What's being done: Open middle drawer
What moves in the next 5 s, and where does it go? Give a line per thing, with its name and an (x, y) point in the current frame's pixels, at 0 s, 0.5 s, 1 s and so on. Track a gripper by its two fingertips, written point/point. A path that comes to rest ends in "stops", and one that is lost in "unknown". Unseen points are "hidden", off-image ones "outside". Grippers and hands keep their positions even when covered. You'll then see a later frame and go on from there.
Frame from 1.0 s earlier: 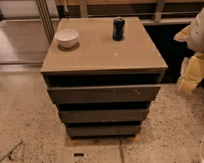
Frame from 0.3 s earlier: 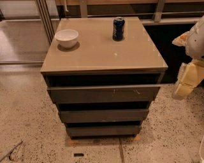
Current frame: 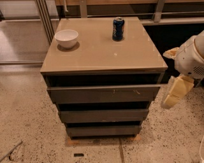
robot gripper: (164, 54)/(164, 107) (151, 72)/(148, 119) (142, 82)/(140, 126) (137, 90)/(136, 132) (135, 101)/(137, 142) (127, 109)/(129, 145) (124, 113)/(127, 148) (124, 114)/(126, 149) (123, 113)/(125, 148) (124, 110)/(124, 144) (123, 108)/(123, 140)

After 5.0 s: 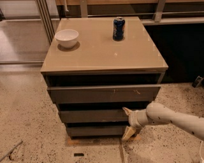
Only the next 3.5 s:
grey drawer: (104, 115) (104, 115) (104, 115) (104, 116) (103, 117) (103, 119) (103, 120) (103, 121)
robot gripper: (123, 108)/(123, 140) (122, 106)/(122, 137) (120, 105)/(120, 134) (120, 107)/(119, 137) (120, 109)/(120, 139) (121, 113)/(122, 144) (122, 118)/(125, 148) (123, 122)/(127, 152)

